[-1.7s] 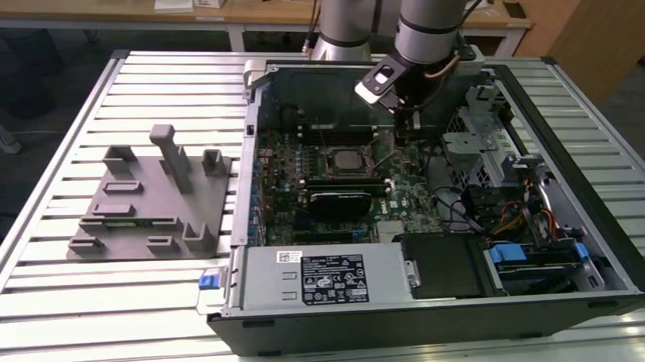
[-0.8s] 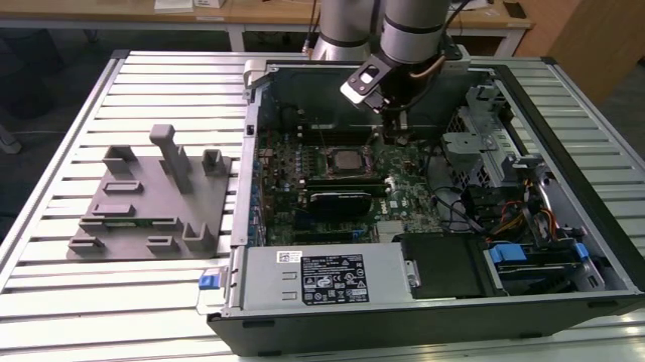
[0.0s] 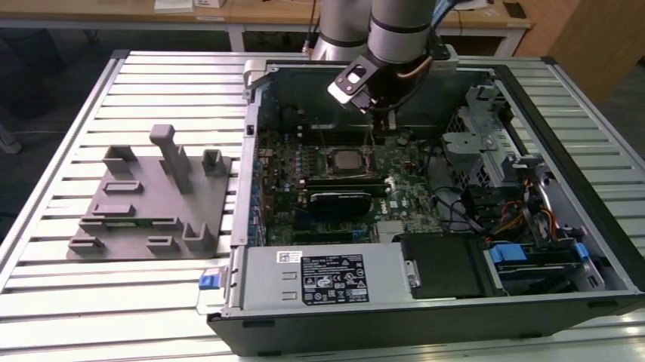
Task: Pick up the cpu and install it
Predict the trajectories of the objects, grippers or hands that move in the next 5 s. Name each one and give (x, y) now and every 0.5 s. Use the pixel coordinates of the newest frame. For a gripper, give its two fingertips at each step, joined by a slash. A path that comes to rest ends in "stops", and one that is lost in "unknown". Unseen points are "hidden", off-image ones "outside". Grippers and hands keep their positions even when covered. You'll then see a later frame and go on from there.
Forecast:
gripper: (375, 148)/(375, 148) (369, 148)/(369, 148) (367, 148)/(367, 148) (367, 149)/(366, 148) (366, 149)/(366, 149) (364, 149)/(364, 149) (360, 150)/(360, 149) (357, 150)/(357, 150) (356, 152)/(355, 152) (354, 154)/(354, 154) (351, 157)/(351, 157)

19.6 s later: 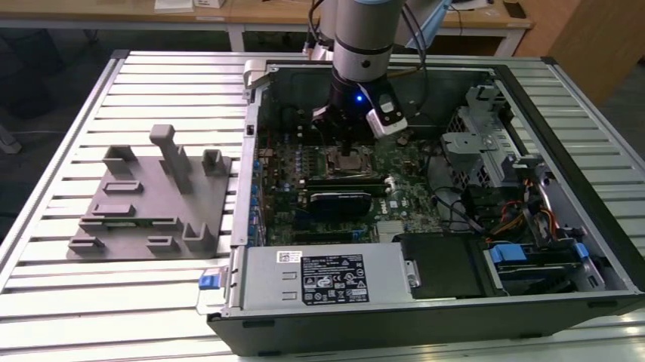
gripper: (343, 157)/(343, 157) (343, 158)/(343, 158) (343, 158)/(343, 158) (343, 159)/(342, 159) (342, 161)/(342, 160) (339, 162)/(338, 162) (336, 163)/(336, 163) (333, 164)/(333, 164) stops

